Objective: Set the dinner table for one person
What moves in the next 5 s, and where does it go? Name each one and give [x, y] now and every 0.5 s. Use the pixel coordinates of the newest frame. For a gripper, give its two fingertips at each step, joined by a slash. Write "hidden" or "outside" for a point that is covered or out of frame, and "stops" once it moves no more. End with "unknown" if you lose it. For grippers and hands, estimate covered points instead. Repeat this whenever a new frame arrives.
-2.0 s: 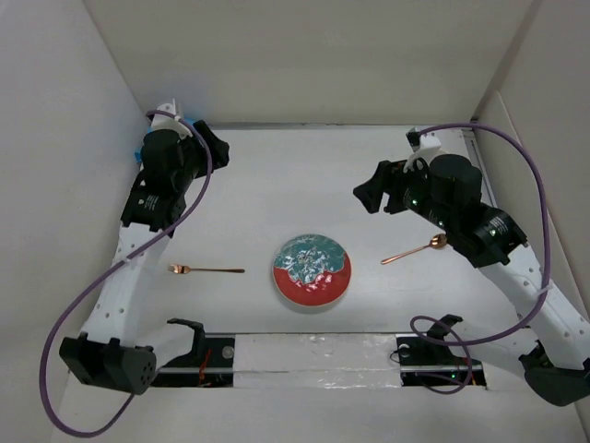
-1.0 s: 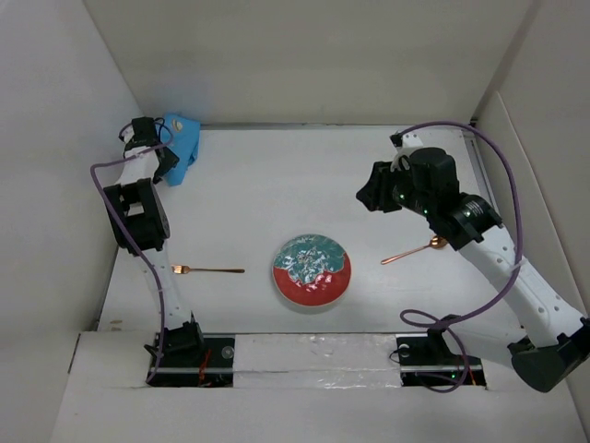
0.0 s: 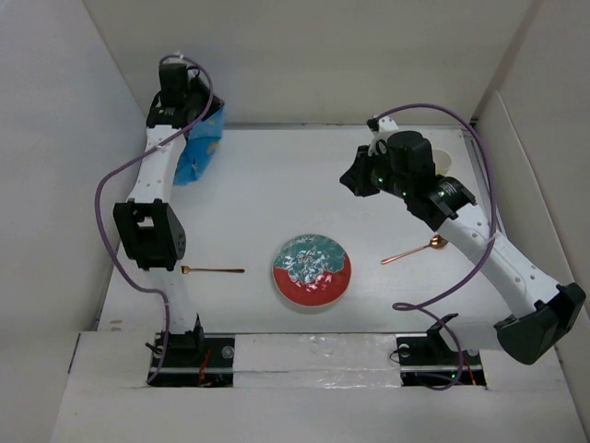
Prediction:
blue patterned placemat: [196, 146] [293, 134] [259, 175] [248, 178] [246, 180] [247, 182] [247, 186] [244, 192] [244, 193] [276, 155] [282, 158]
robot's left gripper: [221, 103]/[223, 102] [200, 10]/[201, 9] [232, 74]/[233, 73] [232, 83]/[234, 82] [223, 99]/[224, 98] [217, 99]/[219, 98] [215, 112]/[217, 111] [216, 124]/[217, 123] [204, 132]/[206, 131] [174, 103]/[176, 102] [164, 110]/[166, 109]
robot's right gripper: [340, 178]/[340, 178] [316, 175]/[341, 170] [310, 192]/[313, 191] [288, 187]/[307, 185] [286, 186]/[288, 187] [286, 166]/[300, 170] [291, 176]/[300, 178] [281, 180]/[293, 183] [278, 194]/[278, 194] [331, 112]/[331, 112] [379, 85]/[379, 85]

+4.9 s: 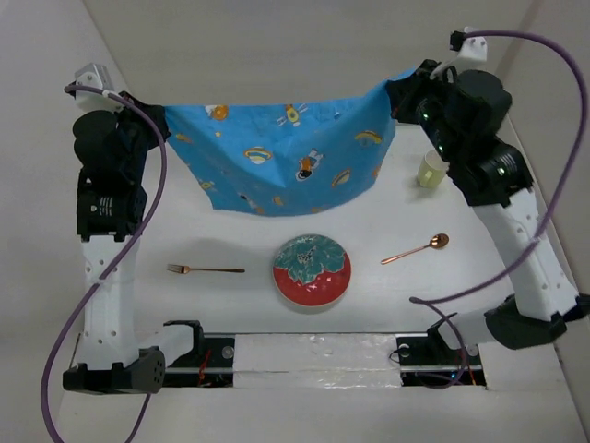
blue patterned placemat: [281, 153] [287, 185] [291, 190] [291, 189] [291, 189] [291, 189] [292, 189] [294, 188] [302, 168] [304, 141] [307, 155]
robot's left gripper: [159, 106]/[162, 105] [199, 128]/[202, 126] [196, 169]/[199, 167] [196, 227]/[211, 219] [199, 234]/[210, 227] [196, 239]/[208, 232] [201, 237]/[207, 234] [200, 230]/[202, 229] [178, 112]/[180, 111] [197, 93]/[199, 92] [206, 171]/[207, 170]
robot's right gripper: [388, 82]/[388, 82] [366, 134]/[366, 134] [378, 162]/[378, 162] [381, 213]/[392, 217] [380, 219]/[381, 219] [382, 218]/[382, 218] [382, 212]/[382, 212] [383, 204]/[383, 204] [415, 121]/[415, 121] [413, 88]/[413, 88] [404, 173]/[404, 173]

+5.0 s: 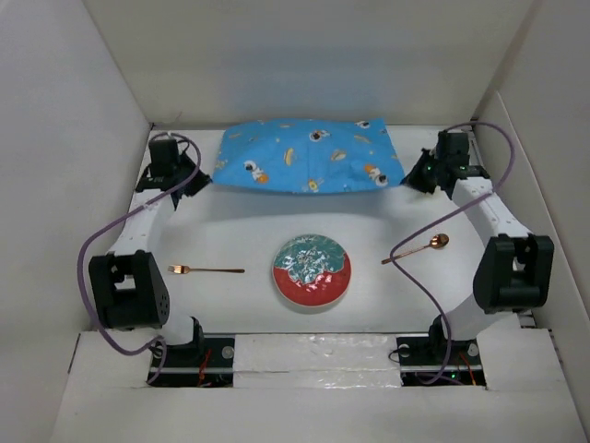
blue patterned placemat: [307, 157] [307, 182] [311, 196] stops
red and teal plate: [312, 270] [312, 270] [312, 270] [312, 270] [311, 270] [312, 265] [306, 212] [307, 192] [309, 195] stops
robot's left gripper: [208, 180]/[210, 178] [216, 228]/[217, 227] [213, 238]/[215, 237] [207, 234]/[216, 228] [217, 199]/[224, 195] [219, 202]/[227, 199] [218, 193]/[229, 188] [217, 192]/[228, 188] [218, 197]/[228, 192] [228, 194]/[230, 193] [224, 196]/[233, 193]
robot's right gripper: [402, 181]/[402, 181] [398, 209]/[398, 209] [403, 241]/[403, 241] [403, 228]/[404, 228] [344, 270]/[358, 273] [333, 268]/[333, 268] [334, 202]/[334, 202] [332, 194]/[332, 194] [336, 207]/[347, 214] [448, 147]/[458, 154] [449, 173]/[450, 174]

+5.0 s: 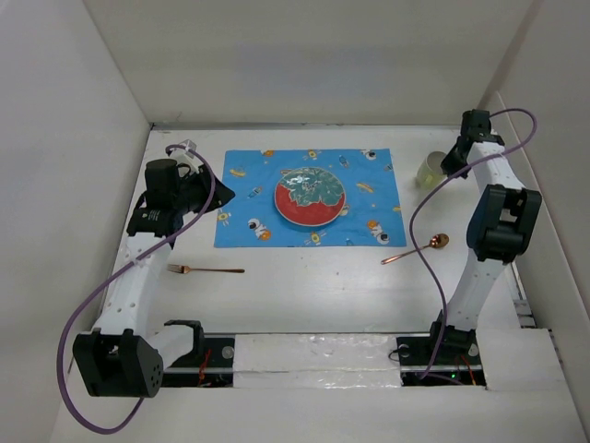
pale green mug: [433, 171] [415, 126] [382, 148] [375, 153] [375, 153] [375, 153] [375, 153] [375, 153] hidden hidden hidden
copper spoon: [417, 249] [417, 249] [417, 249] [417, 249] [417, 249] [416, 249] [414, 243] [407, 205] [351, 180] [357, 193] [355, 199]
robot's left gripper: [224, 195]/[233, 193] [225, 197]/[233, 194] [223, 197]/[231, 194] [223, 197]/[231, 194] [242, 201]/[244, 201] [241, 209]/[248, 207] [240, 209]/[247, 208] [238, 208]/[246, 207] [232, 209]/[244, 206] [225, 213]/[238, 209] [224, 213]/[236, 209]
robot's right gripper: [449, 175]/[449, 175] [429, 128]/[429, 128] [389, 154]/[389, 154] [382, 143]/[393, 147] [445, 202]/[445, 202] [424, 243]/[431, 249] [419, 247]/[419, 247] [412, 197]/[412, 197] [349, 174]/[349, 174] [356, 191]/[356, 191] [354, 191]/[358, 191]

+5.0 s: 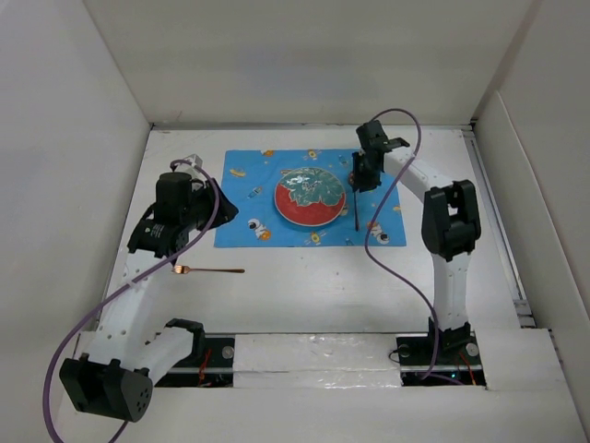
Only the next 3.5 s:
copper fork: [206, 269] [206, 269] [206, 269] [203, 272] [219, 249] [256, 191] [257, 199] [258, 199]
robot's left gripper: [224, 213]/[236, 209] [214, 178]/[217, 176] [177, 188]/[185, 183] [181, 197]/[190, 193] [179, 198]/[188, 194] [196, 211]/[205, 208] [200, 214]/[208, 210] [191, 212]/[207, 205]
robot's right gripper: [354, 190]/[358, 191] [261, 235]/[262, 234] [203, 280]/[211, 267] [200, 273]/[201, 272] [204, 254]/[204, 254] [257, 181]/[257, 181] [260, 195]/[260, 195] [247, 194]/[260, 197]

